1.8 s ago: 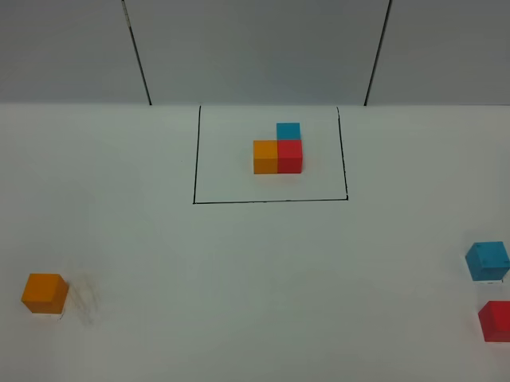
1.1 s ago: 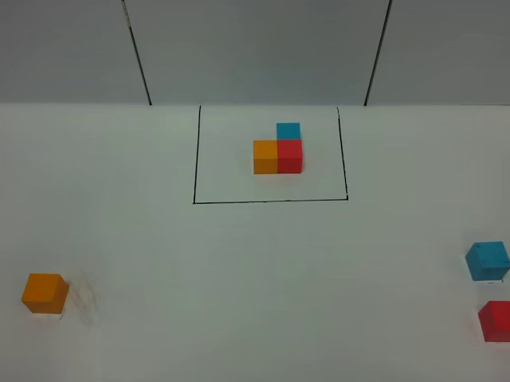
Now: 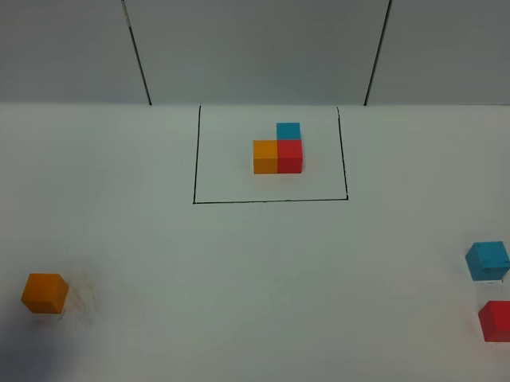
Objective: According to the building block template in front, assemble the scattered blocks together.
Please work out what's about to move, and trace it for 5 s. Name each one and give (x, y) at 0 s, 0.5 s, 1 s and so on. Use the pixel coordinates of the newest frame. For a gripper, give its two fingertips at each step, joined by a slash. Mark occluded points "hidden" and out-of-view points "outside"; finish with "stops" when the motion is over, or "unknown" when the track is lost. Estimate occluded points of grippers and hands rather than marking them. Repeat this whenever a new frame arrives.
orange cube: (45, 293) (45, 293) (45, 293) (45, 293) (44, 294) (42, 284) hidden hidden hidden (257, 286) (257, 285)
left gripper: outside (22, 272)/(0, 275) (42, 280)/(2, 280) (59, 287)/(3, 290) (63, 293)/(12, 298) (61, 285)/(18, 285) (175, 285)/(151, 266) (261, 295)/(253, 264) (262, 307)/(259, 271) (258, 316)/(258, 274) (257, 299)/(257, 256)

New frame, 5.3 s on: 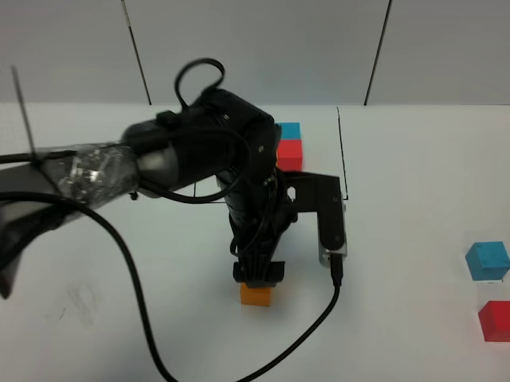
left gripper: (257, 285)/(257, 242) (211, 228)/(209, 197) outside outside outside outside outside outside outside outside outside

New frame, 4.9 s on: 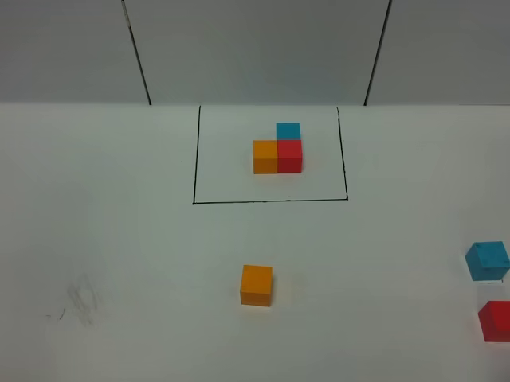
red cube: (500, 321) (500, 321) (500, 321) (500, 321) (500, 321) (495, 320) (470, 315) (440, 308) (387, 290) (334, 273) (312, 280)
right gripper: outside (508, 316)/(508, 314) (500, 317)/(508, 316) (484, 320)/(508, 320) (476, 324)/(508, 322) (480, 323)/(505, 318) (457, 329)/(478, 307) (430, 331)/(446, 294) (386, 318)/(390, 278) (343, 304)/(335, 262) (320, 312)/(313, 268)

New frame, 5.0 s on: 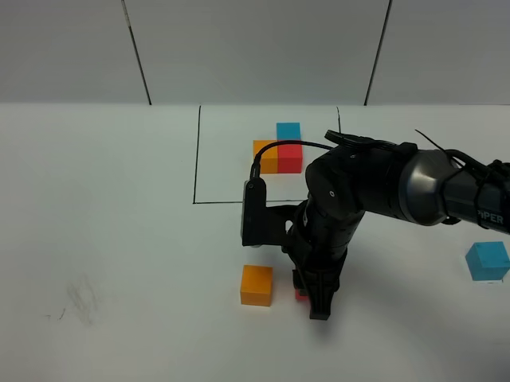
red cube: (311, 281) (296, 279) (291, 282) (288, 284) (287, 286) stops
right gripper: (319, 313)/(312, 269) (304, 313)/(297, 267) (300, 316)/(292, 271) (298, 318)/(290, 272) (297, 320)/(289, 274) (297, 322)/(289, 275) (307, 307)/(295, 264) (325, 280)/(308, 245) (375, 256)/(376, 235) (465, 248)/(508, 244) (479, 255)/(508, 252)

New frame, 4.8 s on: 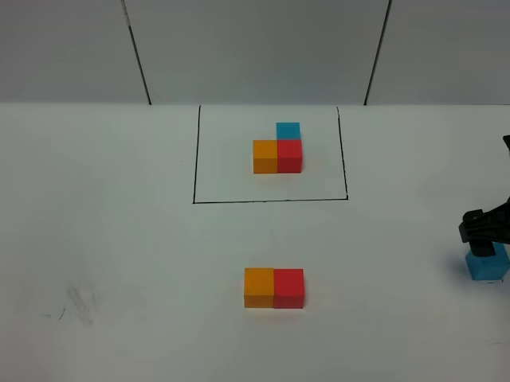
blue cube: (488, 261) (488, 261) (487, 261) (487, 261) (486, 261) (461, 232) (427, 195) (354, 202) (306, 203) (303, 219) (298, 234)
right gripper: (483, 254)/(508, 251) (472, 258)/(508, 256) (468, 260)/(508, 258) (471, 261)/(508, 258) (473, 261)/(507, 258) (447, 231)/(482, 228) (413, 191)/(449, 189) (339, 196)/(374, 196) (289, 198)/(323, 199) (286, 214)/(320, 215) (280, 230)/(315, 230)

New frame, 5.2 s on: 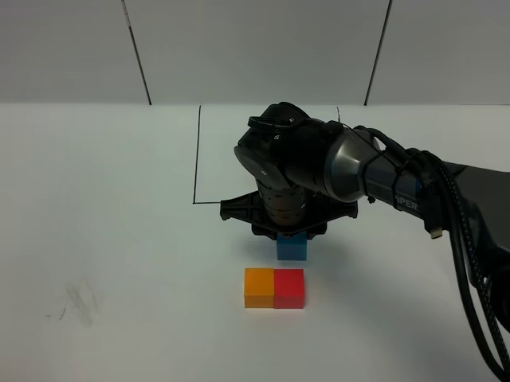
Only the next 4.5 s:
blue cube: (292, 241) (292, 245) (292, 249) (292, 253) (291, 259) (290, 262) stops
right gripper: (275, 237)/(309, 237) (275, 241)/(309, 241) (276, 244)/(310, 244) (275, 249)/(310, 249) (275, 255)/(309, 255) (274, 259)/(308, 259) (271, 261)/(306, 261) (266, 259)/(310, 256) (261, 231)/(318, 222) (355, 99)/(421, 91)

